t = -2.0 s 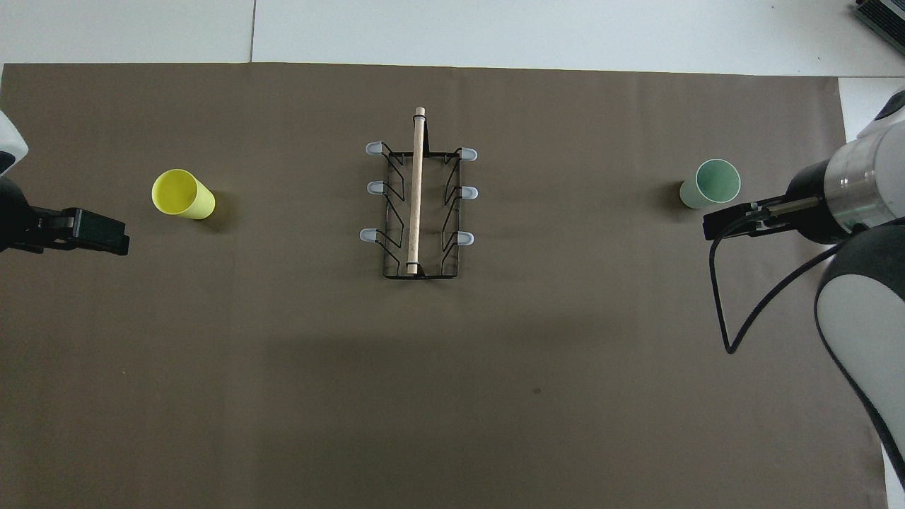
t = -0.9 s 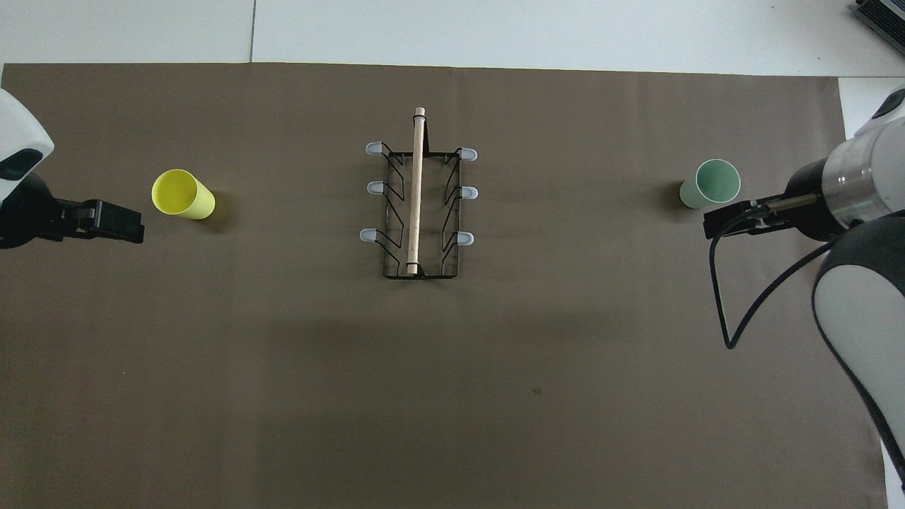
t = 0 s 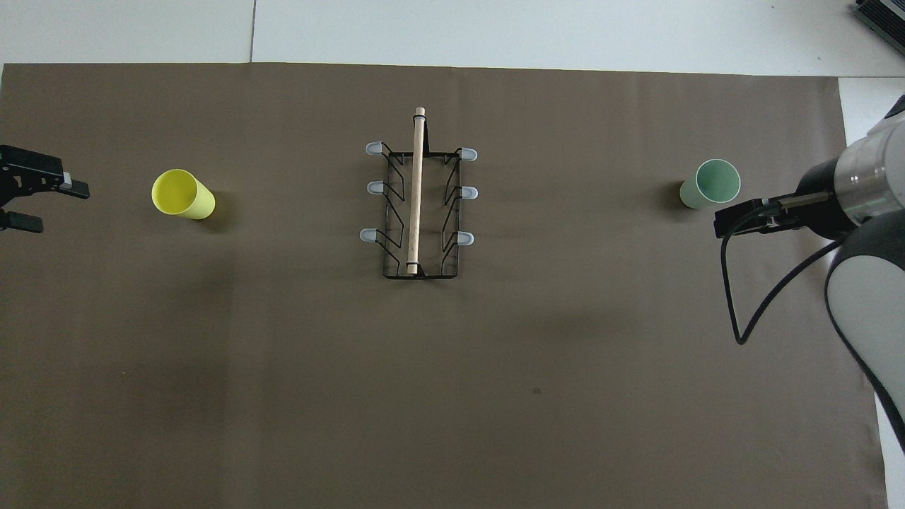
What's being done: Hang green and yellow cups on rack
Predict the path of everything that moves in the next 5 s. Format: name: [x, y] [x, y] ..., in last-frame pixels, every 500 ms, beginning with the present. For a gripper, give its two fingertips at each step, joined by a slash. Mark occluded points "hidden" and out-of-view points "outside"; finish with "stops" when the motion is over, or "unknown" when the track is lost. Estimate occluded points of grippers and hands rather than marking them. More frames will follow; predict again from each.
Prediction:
green cup: [710, 184] [710, 184] [710, 184] hidden hidden hidden [710, 184] [712, 184] [719, 184] [724, 184] [728, 182]
robot's left gripper: [85, 188]/[51, 229] [84, 163]/[88, 221] [104, 182]/[127, 228] [114, 195]/[143, 234] [130, 198]/[162, 236] [141, 197]/[176, 233] [155, 193]/[190, 227] [163, 187]/[200, 220] [168, 182]/[205, 214] [174, 178]/[211, 210] [176, 175]/[214, 207]
robot's right gripper: [798, 221]/[728, 228] [806, 223]/[741, 243] [798, 210]/[745, 256] [750, 173]/[732, 233] [703, 155]/[718, 210] [653, 174]/[679, 219] [647, 189]/[674, 230] [681, 182]/[707, 222] [692, 176]/[719, 214] [702, 171]/[732, 207] [704, 166]/[735, 200]

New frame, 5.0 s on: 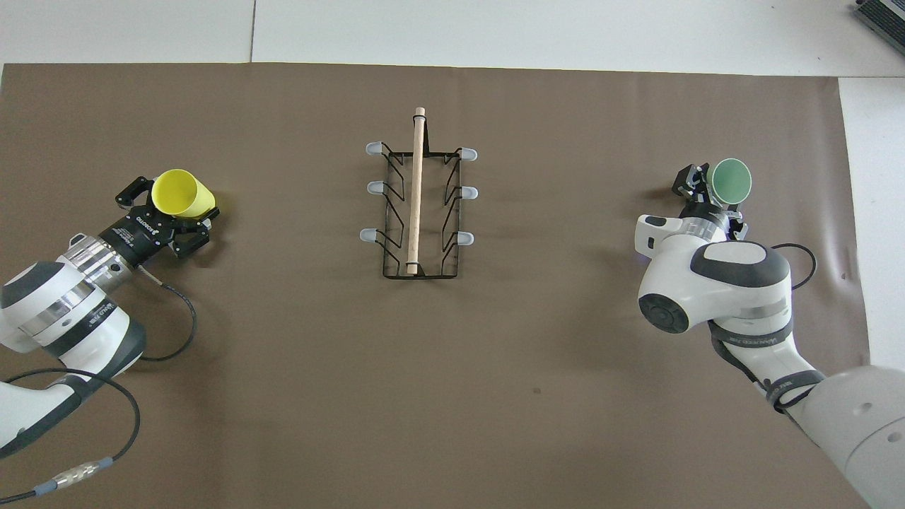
yellow cup: [182, 194] [185, 191] [183, 190] [175, 189] [164, 187] [149, 186] [125, 184] [101, 180] [75, 175] [94, 170] hidden
green cup: [728, 182] [732, 181] [730, 180] [732, 172] [735, 161] [736, 154] [732, 158] [713, 168] [670, 187] [619, 184] [598, 167]
robot's left gripper: [176, 175]/[214, 207] [186, 174]/[217, 200] [189, 175]/[215, 198] [179, 166]/[204, 191] [177, 163]/[193, 196] [162, 166]/[159, 201] [133, 162]/[118, 194] [98, 154]/[70, 184] [75, 143]/[39, 172] [85, 140]/[53, 173] [61, 144]/[27, 178]
robot's right gripper: [704, 166]/[735, 200] [710, 165]/[735, 190] [707, 164]/[731, 189] [700, 167]/[723, 191] [720, 149]/[742, 176] [719, 134]/[735, 168] [715, 135]/[727, 174] [701, 159]/[702, 201] [667, 171]/[656, 215] [621, 171]/[602, 213] [601, 155]/[584, 199]

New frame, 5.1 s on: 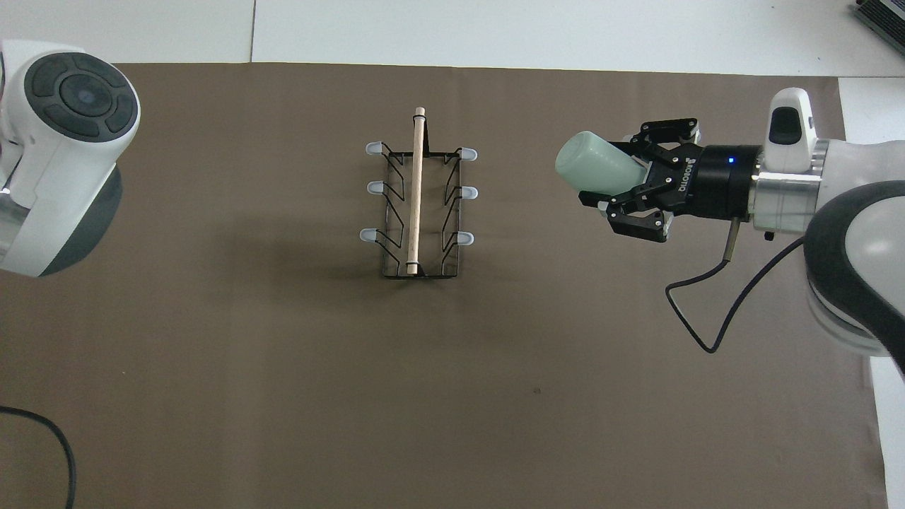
green cup: [597, 164] [553, 176] [510, 189] [472, 202] [460, 217] [458, 235] [458, 252] [458, 253] [457, 243] [458, 251] hidden
robot's left gripper: [56, 144]/[21, 178] [28, 147]/outside [44, 142]/[14, 180] [62, 133]/[41, 176] [70, 144]/[56, 190] [86, 151]/[72, 197] [124, 151]/[110, 198] [153, 159]/[138, 204] [186, 166]/[171, 210] [228, 176]/[212, 218] [282, 192]/[265, 231]
robot's right gripper: [599, 153]/[582, 197] [582, 155]/[564, 198] [486, 182]/[459, 217] [472, 194]/[445, 225] [463, 204]/[436, 235] [466, 232]/[440, 261] [461, 234]/[437, 263] [469, 239]/[439, 273] [481, 249]/[448, 284] [507, 241]/[479, 280] [545, 198]/[525, 244]

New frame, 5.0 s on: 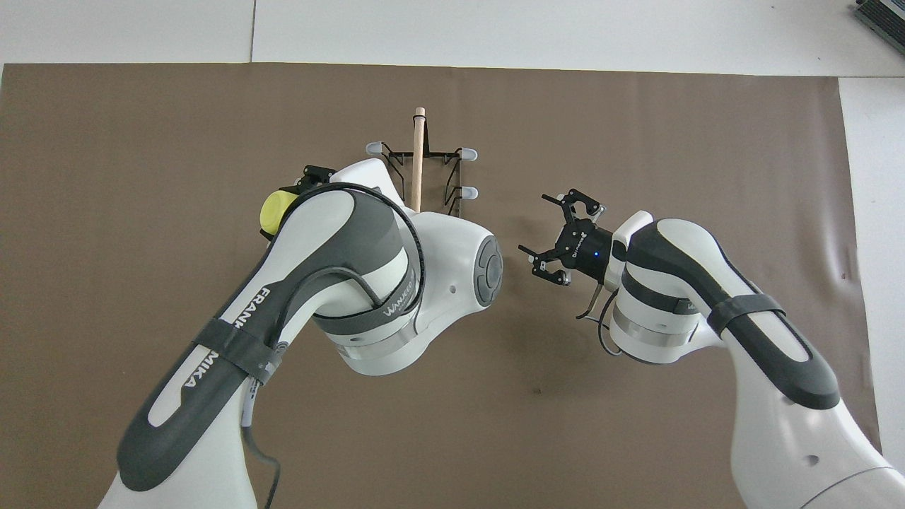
yellow cup: [284, 213] [310, 222] [326, 227] [336, 232] [353, 240] [356, 242] [369, 241] hidden hidden [372, 242] [372, 242]
robot's left gripper: [282, 192]/[265, 231] [303, 195]/[290, 235] [318, 204]/[305, 242] [331, 209]/[318, 247] [345, 215]/[331, 252] [350, 217]/[337, 254] [352, 201]/[333, 259] [327, 186]/[312, 245] [261, 135]/[249, 198] [204, 107]/[184, 170] [189, 99]/[158, 153]
robot's right gripper: [545, 199]/[524, 244] [605, 178]/[601, 225] [651, 177]/[668, 220] [680, 169]/[710, 216] [690, 179]/[712, 241] [726, 203]/[708, 264] [740, 215]/[692, 257] [783, 214]/[730, 249] [793, 206]/[733, 233] [794, 214]/[729, 232] [801, 210]/[735, 228]

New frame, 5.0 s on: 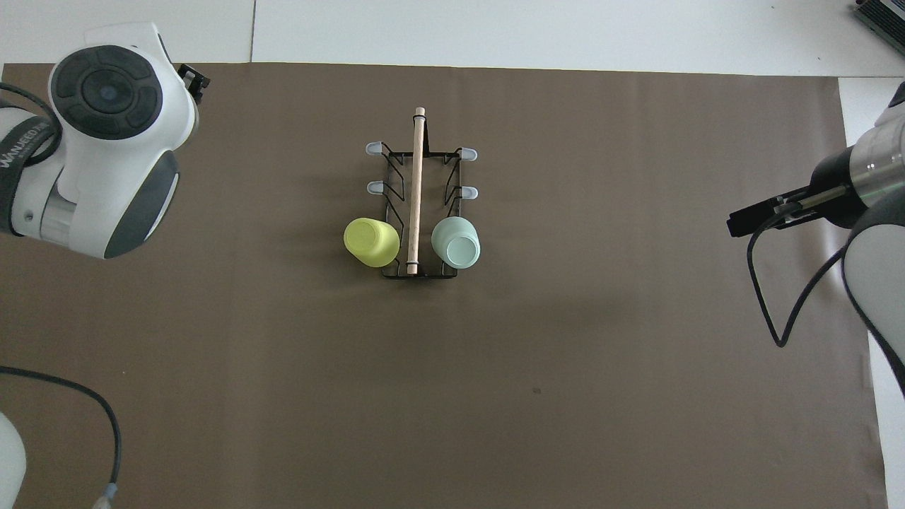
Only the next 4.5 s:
robot's left gripper: [190, 99]/[159, 154] [173, 108]/[127, 150] [154, 130]/[94, 160] [135, 175]/[65, 185] [93, 233]/[13, 237] [110, 260]/[32, 261] [108, 266]/[31, 268] [103, 265]/[25, 267] [111, 246]/[35, 246] [108, 246]/[31, 246]

